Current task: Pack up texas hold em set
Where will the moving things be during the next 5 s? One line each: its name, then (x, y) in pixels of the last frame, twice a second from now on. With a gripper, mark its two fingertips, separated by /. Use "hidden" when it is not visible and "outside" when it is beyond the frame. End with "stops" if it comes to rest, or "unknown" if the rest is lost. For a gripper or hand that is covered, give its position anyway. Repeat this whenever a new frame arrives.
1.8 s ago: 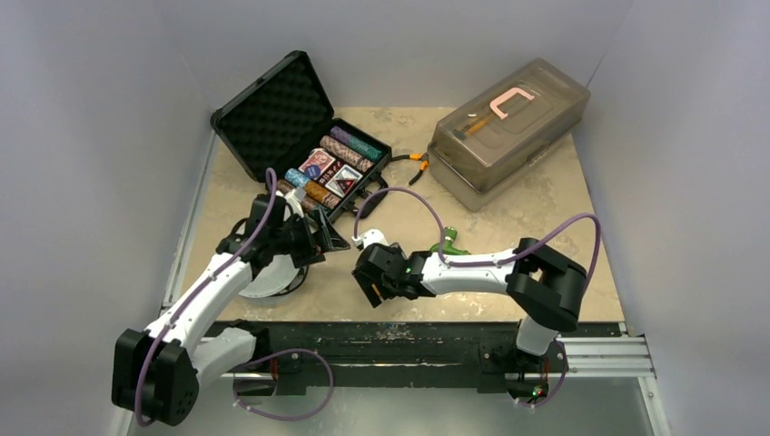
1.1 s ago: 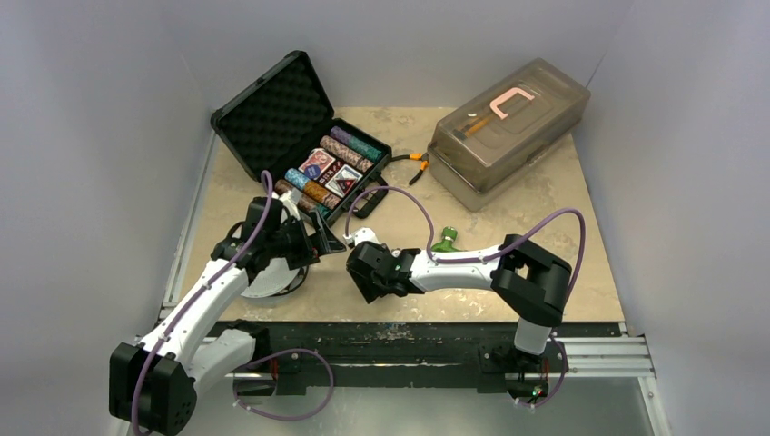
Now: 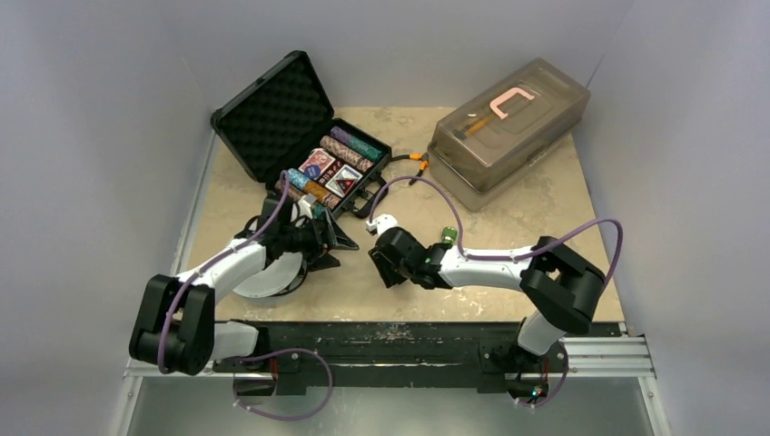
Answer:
yellow round button: hidden hidden hidden hidden hidden (336, 188) hidden hidden hidden (312, 171) hidden
robot's left gripper: (341, 263)/(357, 248) (362, 255)/(374, 241) (375, 251)/(380, 246) (377, 253)/(381, 250) (382, 249)/(382, 249) (337, 193)/(337, 193) (315, 161)/(315, 161) (308, 166)/(308, 166) (307, 174)/(312, 167) (298, 176)/(311, 161) (337, 237)/(357, 224)
robot's right gripper: (383, 274)/(393, 267) (379, 260)/(388, 252) (377, 258)/(386, 250) (377, 255)/(386, 248) (375, 253)/(386, 244) (389, 259)/(417, 243) (398, 264)/(426, 249) (401, 263)/(430, 249) (400, 264)/(429, 250) (405, 267)/(435, 255) (409, 262)/(436, 255)

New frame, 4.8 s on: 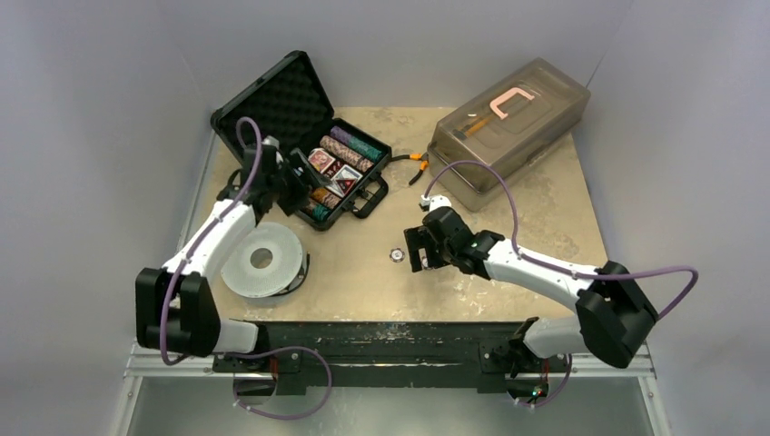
robot's left gripper: (311, 202)/(330, 184) (347, 268)/(369, 261) (348, 259)/(369, 254) (350, 255)/(372, 250) (352, 256)/(374, 250) (354, 255)/(375, 249) (356, 248)/(374, 238) (359, 245)/(373, 232) (370, 232)/(381, 221) (381, 231)/(388, 224) (392, 240)/(396, 237)
robot's right gripper: (411, 261)/(440, 252) (414, 262)/(434, 258) (417, 262)/(433, 259) (417, 260)/(430, 257) (418, 263)/(431, 260) (419, 262)/(429, 260) (414, 260)/(423, 258) (404, 255)/(413, 252) (392, 248)/(400, 243) (388, 245)/(396, 239) (388, 244)/(395, 239)

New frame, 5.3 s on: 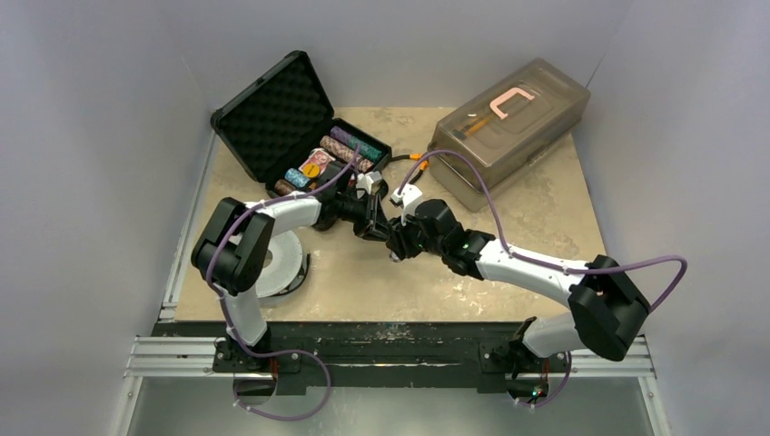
robot's left gripper: (396, 240)/(397, 239) (377, 223)/(377, 223) (334, 166)/(334, 166) (329, 164)/(329, 164) (333, 181)/(333, 181) (339, 196)/(339, 196) (336, 196)/(336, 196) (338, 196)/(338, 196) (332, 198)/(335, 199) (320, 196)/(335, 199) (315, 242)/(340, 237)
robot's right gripper: (388, 243)/(395, 237) (391, 245)/(414, 232) (402, 257)/(429, 245) (403, 258)/(430, 247) (404, 262)/(432, 250) (404, 264)/(432, 252) (404, 264)/(432, 252) (404, 264)/(431, 252) (404, 267)/(431, 255) (400, 266)/(429, 254) (390, 262)/(414, 251)

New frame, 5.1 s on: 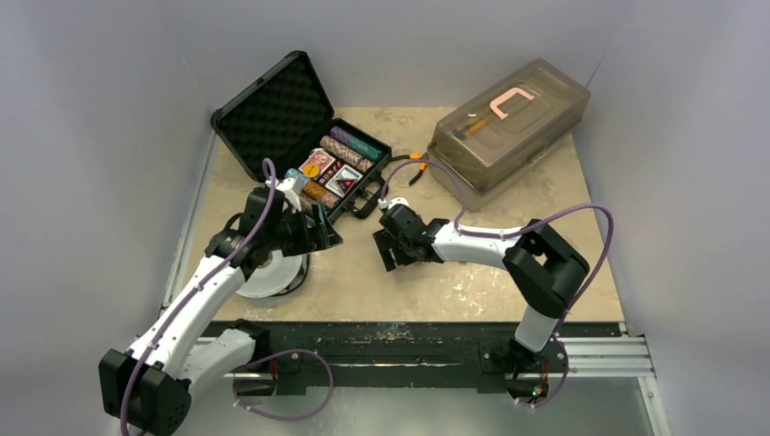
purple and white poker chip: (396, 254) hidden hidden hidden hidden (351, 286) (292, 330) (292, 330) hidden hidden hidden
robot's left gripper: (315, 245)/(340, 240) (316, 241)/(340, 236) (316, 241)/(340, 236) (330, 250)/(350, 241) (351, 244)/(363, 232) (376, 240)/(383, 234) (355, 236)/(368, 230) (289, 252)/(307, 243) (260, 248)/(281, 240) (249, 253)/(271, 246) (250, 250)/(272, 243)
robot's right gripper: (389, 262)/(412, 252) (388, 258)/(405, 251) (387, 256)/(398, 252) (389, 257)/(398, 253) (390, 255)/(399, 251) (385, 245)/(389, 243) (379, 262)/(389, 254) (319, 299)/(332, 290) (278, 340)/(278, 340) (281, 332)/(281, 332) (330, 331)/(330, 331)

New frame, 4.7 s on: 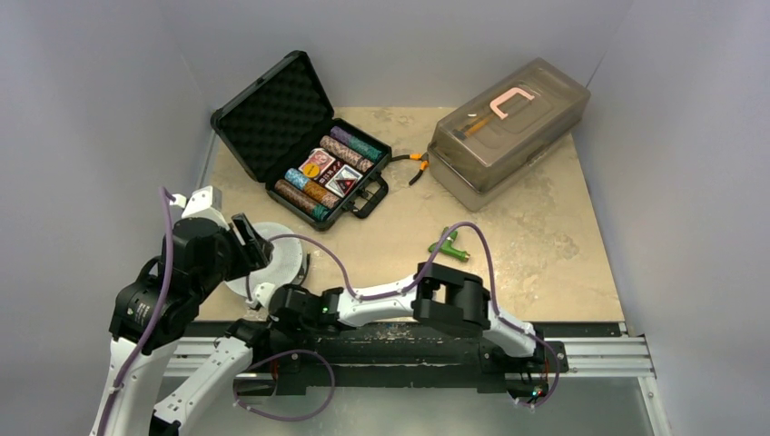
robot's left gripper: (249, 252)/(270, 246) (257, 243)/(279, 236) (275, 242)/(296, 237) (282, 248)/(302, 244) (281, 250)/(302, 246) (280, 250)/(301, 247) (288, 251)/(310, 248) (341, 243)/(352, 234) (373, 249)/(380, 244) (386, 253)/(388, 252) (384, 239)/(384, 239)
robot's right gripper: (290, 333)/(290, 333) (376, 331)/(377, 330) (370, 328)/(394, 324) (382, 328)/(404, 328) (385, 332)/(403, 333) (388, 332)/(399, 333) (390, 323)/(401, 324) (393, 272)/(404, 269) (382, 260)/(391, 253) (379, 258)/(387, 251) (377, 260)/(401, 241)

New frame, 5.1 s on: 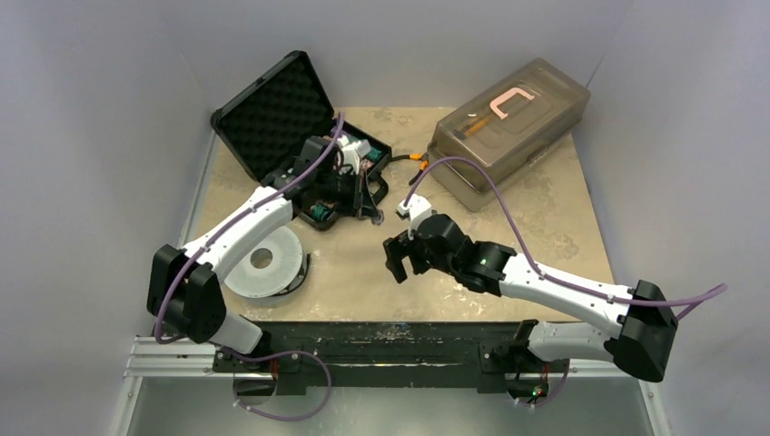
robot's left gripper: (379, 216)/(379, 216) (362, 164)/(362, 164) (360, 153)/(360, 153) (364, 156)/(364, 156) (357, 153)/(364, 158) (336, 128)/(350, 132) (249, 109)/(269, 101) (261, 152)/(281, 138) (274, 162)/(294, 149) (277, 168)/(297, 157) (273, 161)/(295, 151)
robot's right gripper: (387, 264)/(413, 245) (404, 272)/(434, 257) (403, 279)/(432, 264) (402, 277)/(430, 262) (400, 278)/(428, 263) (398, 277)/(426, 263) (380, 225)/(407, 219) (366, 169)/(380, 168) (363, 163)/(373, 162) (356, 152)/(361, 152) (354, 155)/(357, 154)

